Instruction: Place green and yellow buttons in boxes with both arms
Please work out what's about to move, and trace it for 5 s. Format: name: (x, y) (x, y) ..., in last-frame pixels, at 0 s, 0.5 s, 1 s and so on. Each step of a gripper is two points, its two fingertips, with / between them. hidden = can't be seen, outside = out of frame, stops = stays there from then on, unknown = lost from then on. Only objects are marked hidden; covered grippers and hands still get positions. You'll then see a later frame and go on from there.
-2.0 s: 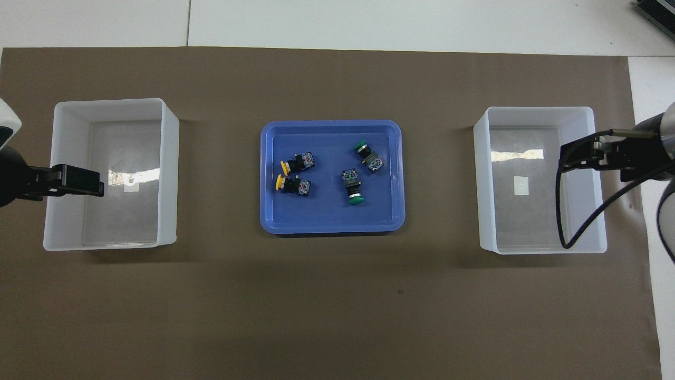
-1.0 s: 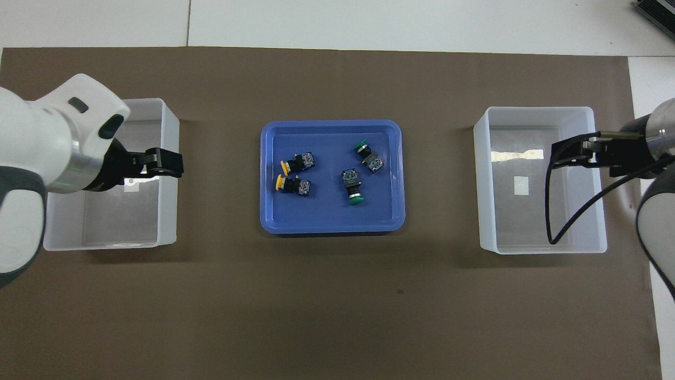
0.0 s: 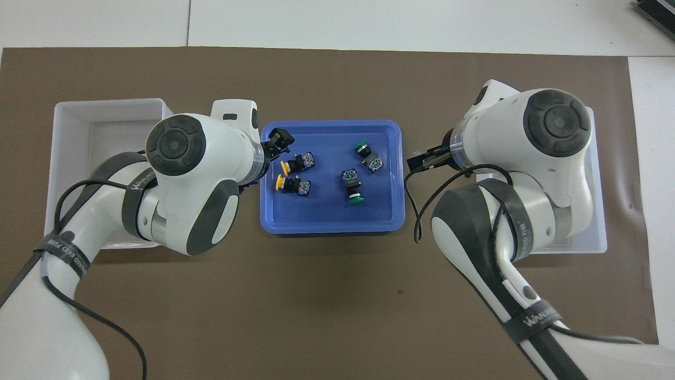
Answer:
yellow push button: (292, 185) (292, 185) (292, 185) (292, 185) (294, 184) (293, 178) (275, 150) (202, 140) (124, 136) (117, 143) (131, 151)
green push button: (369, 157) (369, 157) (369, 157) (369, 157) (369, 157) (375, 145) (443, 144) (512, 157) (533, 164) stops
green push button: (352, 187) (354, 185) (356, 184) (358, 183) (365, 181) stops
robot's left gripper: (284, 148)/(254, 176) (294, 157)/(273, 188) (299, 166)/(280, 196) (301, 165)/(284, 196) (296, 171)/(288, 186) (295, 170)/(288, 183) (278, 133)/(269, 147) (210, 130)/(195, 141) (135, 127)/(117, 132) (126, 132)/(109, 132) (141, 146)/(125, 145)
robot's right gripper: (459, 147)/(419, 162) (406, 139)/(373, 160) (385, 145)/(356, 167) (379, 148)/(358, 165) (380, 149)/(360, 165) (379, 143)/(366, 152) (453, 140)/(437, 148) (532, 164)/(514, 168) (542, 166)/(525, 167) (540, 166)/(524, 167) (549, 163)/(525, 164)

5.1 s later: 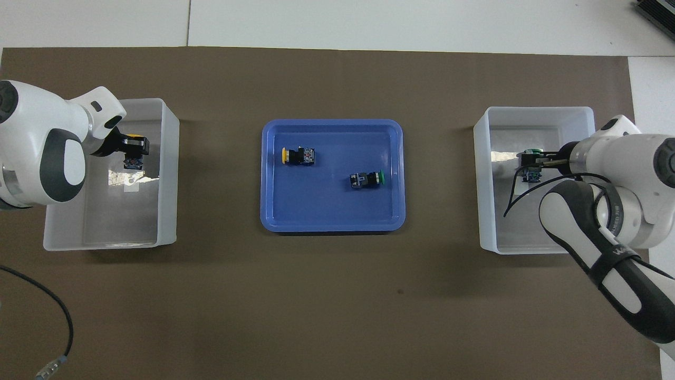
green push button: (367, 179) (367, 179) (367, 179) (367, 179) (367, 179) (367, 179) hidden hidden hidden (423, 171) (487, 184)
robot's left gripper: (144, 149)/(129, 149) (138, 156)/(123, 156) (121, 140)/(86, 138) (139, 136)/(101, 138) (167, 138)/(129, 144) (168, 134)/(131, 142) (186, 120)/(152, 133) (246, 120)/(222, 144) (275, 133)/(259, 160) (307, 153)/(293, 179) (311, 155)/(299, 180)
robot's right gripper: (559, 156)/(526, 157) (549, 135)/(507, 138) (460, 150)/(418, 141) (418, 178)/(381, 157) (397, 187)/(369, 157) (376, 195)/(354, 164) (371, 195)/(353, 168) (367, 191)/(356, 171) (370, 181)/(364, 170) (422, 176)/(413, 166) (484, 194)/(471, 187)

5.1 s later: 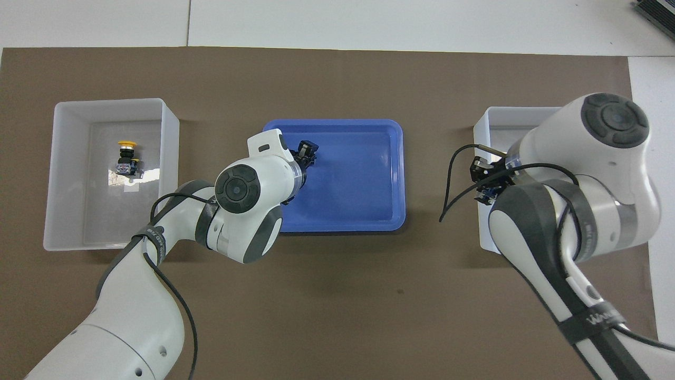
yellow push button: (298, 156) (298, 156) (297, 154) (297, 153) (297, 156) (295, 161) (293, 151) (270, 133) (206, 133) (145, 135) (112, 144)
green push button: (495, 186) (526, 188) (523, 189) (513, 190) stops
robot's left gripper: (311, 154)/(299, 180) (310, 153)/(299, 177) (303, 139)/(293, 166) (301, 140)/(292, 167) (298, 142)/(290, 167) (296, 150)/(291, 164) (297, 141)/(290, 156) (278, 120)/(268, 135) (216, 119)/(202, 131) (157, 127)/(138, 135) (104, 131)/(85, 133)
robot's right gripper: (495, 194)/(482, 187) (532, 197)/(518, 197) (532, 193)/(519, 194) (520, 193)/(508, 195) (527, 195)/(505, 197) (565, 173)/(523, 170) (612, 165)/(562, 156) (634, 182)/(578, 172) (636, 189)/(580, 178) (637, 189)/(581, 178) (630, 188)/(574, 178)

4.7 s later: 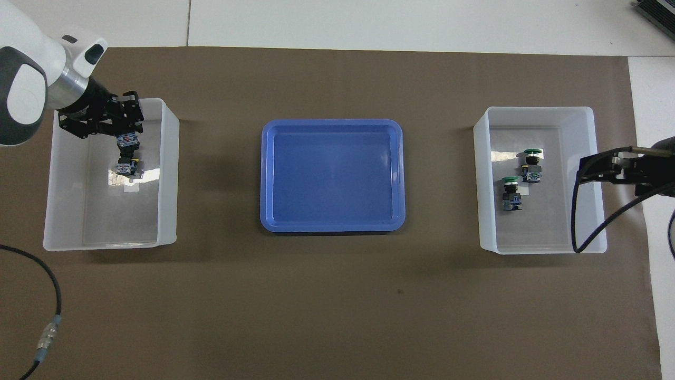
yellow push button: (125, 136) (105, 148) (95, 164) (94, 174) (103, 169) stops
robot's left gripper: (138, 127)/(118, 133) (102, 136)/(83, 138) (111, 164)/(94, 162) (104, 175)/(87, 172) (109, 176)/(84, 172) (103, 166)/(69, 162) (110, 155)/(70, 153) (109, 163)/(66, 163) (79, 172)/(28, 171) (121, 186)/(70, 185) (116, 182)/(60, 181)
robot's right gripper: (637, 189)/(580, 178) (621, 188)/(565, 179) stops

